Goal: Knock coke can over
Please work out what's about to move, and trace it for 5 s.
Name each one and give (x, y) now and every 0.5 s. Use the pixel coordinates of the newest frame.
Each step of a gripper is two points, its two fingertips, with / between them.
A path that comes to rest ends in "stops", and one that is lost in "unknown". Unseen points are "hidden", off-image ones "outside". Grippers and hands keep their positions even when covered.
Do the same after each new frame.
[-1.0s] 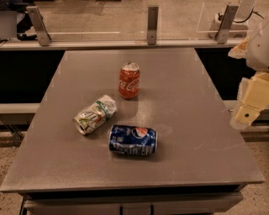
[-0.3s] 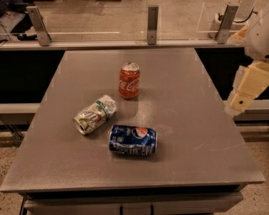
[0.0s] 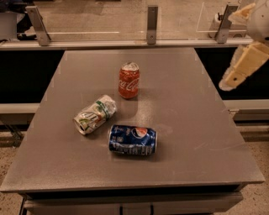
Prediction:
robot gripper: (224, 86)/(230, 18) (198, 64)/(208, 3) (163, 57)/(175, 10) (161, 59)/(172, 14) (154, 68)/(166, 27) (146, 78)/(158, 39) (140, 87)/(151, 50) (136, 90)/(147, 56) (130, 92)/(142, 60) (125, 91)/(137, 62) (121, 87)/(128, 69)

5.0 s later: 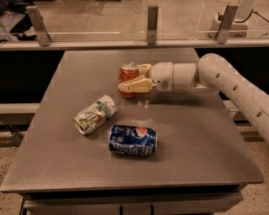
red coke can: (129, 80) (128, 76) (129, 68) (134, 61) (140, 54) (154, 68) (163, 78) (150, 89) (145, 92) (144, 99) (145, 105)
robot gripper: (121, 87)/(128, 69) (121, 82)/(127, 66) (123, 75)/(127, 60) (129, 70)/(131, 56) (136, 65)/(135, 52) (152, 79)/(150, 63) (163, 88)/(160, 71) (150, 99)/(148, 82) (145, 102)/(145, 85) (146, 107)/(144, 79) (147, 108)/(143, 78)

